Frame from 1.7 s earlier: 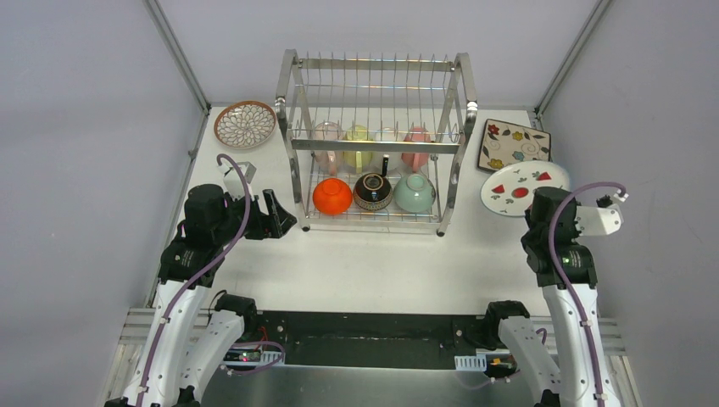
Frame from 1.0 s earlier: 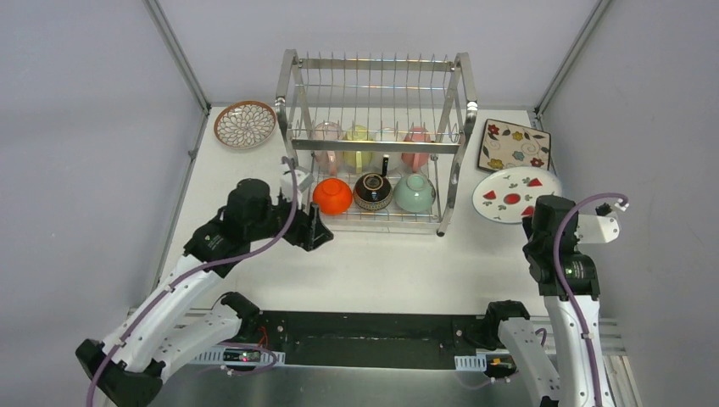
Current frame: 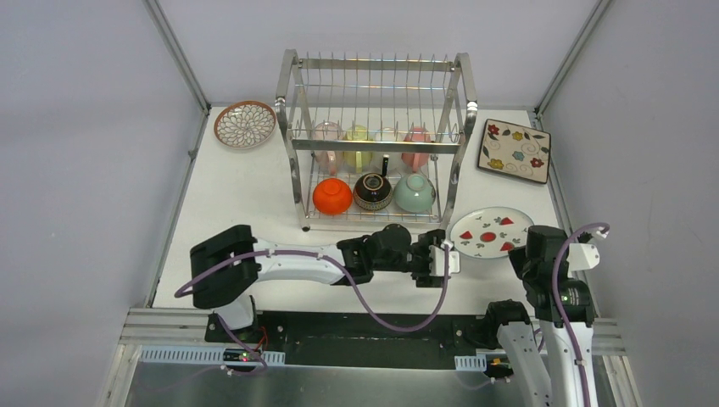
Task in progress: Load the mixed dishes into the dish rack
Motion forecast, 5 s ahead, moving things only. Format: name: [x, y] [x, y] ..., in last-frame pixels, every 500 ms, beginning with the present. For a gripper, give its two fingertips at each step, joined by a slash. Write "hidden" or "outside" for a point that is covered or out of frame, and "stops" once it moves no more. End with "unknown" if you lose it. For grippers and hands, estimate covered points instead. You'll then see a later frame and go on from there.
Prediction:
round white plate with watermelon pattern: [492, 233] [490, 234] [489, 235] [490, 243] [490, 241] [491, 240] [503, 232] [520, 213] [546, 164] [573, 115] [580, 76]
robot's left gripper: [452, 248]/[453, 275] [475, 245]/[475, 269] [481, 250]/[481, 265] [483, 260]/[483, 262] [484, 258]/[484, 260] [484, 258]/[484, 260] [480, 245]/[483, 267] [453, 226]/[463, 264] [393, 213]/[414, 238] [362, 217]/[385, 242] [326, 209]/[352, 237]
robot's right gripper: [519, 251]/[519, 251] [516, 255]/[516, 255] [515, 256]/[515, 256] [515, 254]/[516, 257] [509, 247]/[512, 260] [507, 247]/[509, 253] [513, 255]/[514, 258] [541, 234]/[542, 236] [570, 202]/[572, 204] [600, 145]/[602, 148] [611, 78]/[614, 81]

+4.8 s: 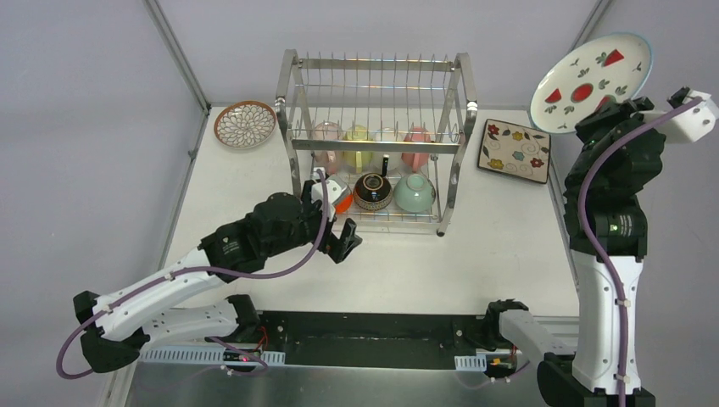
round white plate with watermelon pattern: [591, 82] [559, 63] [527, 45] [496, 28] [476, 29] [455, 29] [447, 46] [440, 64] [440, 77] [450, 82] [442, 83]
robot's left gripper: [337, 210]/[362, 238] [300, 203]/[328, 232] [271, 195]/[304, 219] [257, 194]/[293, 215] [256, 195]/[292, 215] [256, 195]/[292, 215] [255, 195]/[292, 216] [254, 195]/[291, 216] [256, 195]/[293, 216] [262, 196]/[298, 217] [280, 201]/[313, 224]
robot's right gripper: [613, 102]/[615, 105] [596, 52]/[598, 54] [580, 27]/[582, 29] [524, 31]/[526, 32] [498, 20]/[501, 21] [477, 26]/[480, 27] [464, 43]/[467, 44] [450, 65]/[454, 66] [458, 65]/[472, 68] [470, 90]/[492, 94] [497, 109]/[535, 119]

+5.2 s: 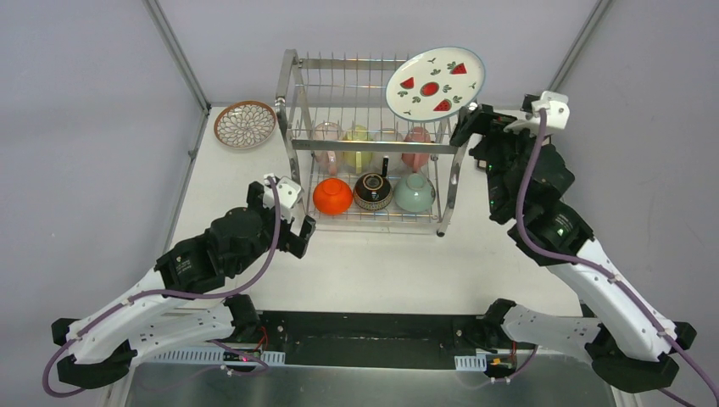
round white plate with watermelon pattern: [435, 84] [435, 84] [434, 84] [433, 83] [431, 82] [418, 72] [420, 63] [429, 51] [424, 50] [428, 54] [431, 58]
robot's right gripper: [465, 107]/[507, 115] [492, 61]/[523, 80] [478, 67]/[496, 83] [474, 67]/[483, 75] [480, 64]/[480, 64] [460, 42]/[460, 43] [461, 30]/[461, 30] [470, 12]/[470, 12] [461, 11]/[462, 11] [463, 13]/[464, 13] [458, 23]/[458, 22]

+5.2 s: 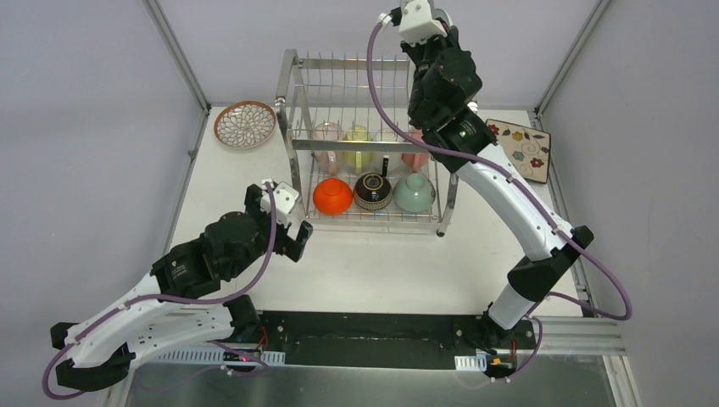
round white plate with watermelon pattern: [433, 60] [429, 69] [425, 78] stops
robot's left gripper: [280, 203]/[312, 227] [280, 203]/[312, 228] [280, 203]/[312, 228] [281, 204]/[313, 229] [287, 206]/[318, 231] [312, 217]/[340, 239] [337, 222]/[362, 246] [335, 221]/[356, 251] [332, 222]/[351, 254] stops
robot's right gripper: [454, 27]/[454, 27] [442, 36]/[445, 35] [427, 39]/[433, 37] [409, 53]/[443, 43] [448, 66]/[503, 64] [482, 104]/[533, 109] [525, 100]/[566, 117] [533, 135]/[548, 161] [518, 160]/[518, 180] [510, 172]/[506, 187] [509, 170]/[506, 178]

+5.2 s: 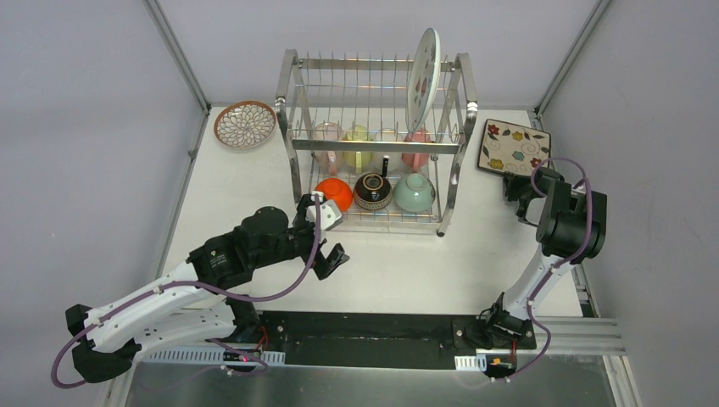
square beige plate with flowers: [515, 151] [515, 151] [515, 151] [515, 151] [515, 151] [507, 163] [502, 179] [501, 185] [502, 185] [505, 196] [508, 207]
robot's right gripper: [508, 172]/[507, 177] [509, 171]/[508, 174] [510, 171]/[508, 178] [503, 168]/[501, 177] [503, 171]/[503, 172] [502, 183]/[502, 184] [498, 206]/[498, 206] [499, 209]/[499, 216] [500, 203]/[499, 209] [503, 206]/[503, 206] [514, 221]/[514, 222]

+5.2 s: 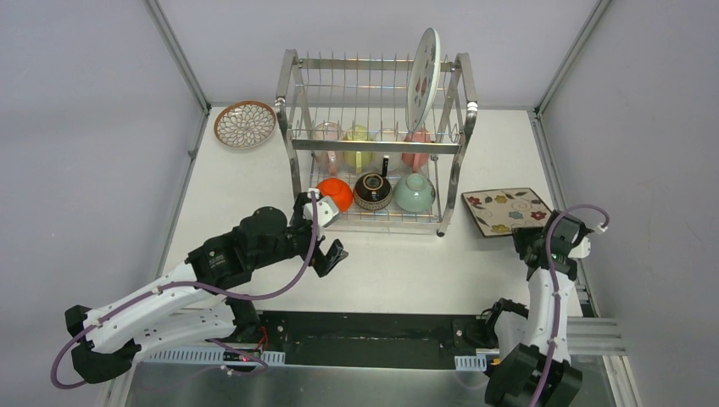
square beige plate with flowers: [509, 211] [504, 236] [489, 250] [472, 260] [456, 268] [451, 268] [446, 271] [446, 274] [451, 277] [440, 274] [428, 267]
robot's left gripper: [328, 220]/[348, 251] [342, 220]/[359, 251] [360, 219]/[374, 249] [381, 231]/[391, 262] [410, 267]/[413, 299] [411, 267]/[414, 299] [414, 275]/[413, 308] [420, 285]/[417, 314] [411, 269]/[417, 302] [382, 238]/[398, 256] [369, 245]/[384, 251]
robot's right gripper: [515, 231]/[515, 231] [518, 254]/[518, 254] [509, 262]/[509, 262] [500, 271]/[500, 272] [482, 277]/[482, 277] [475, 280]/[475, 280] [472, 284]/[472, 284] [469, 285]/[469, 285] [481, 291]/[481, 291] [473, 288]/[473, 288] [462, 285]/[462, 285]

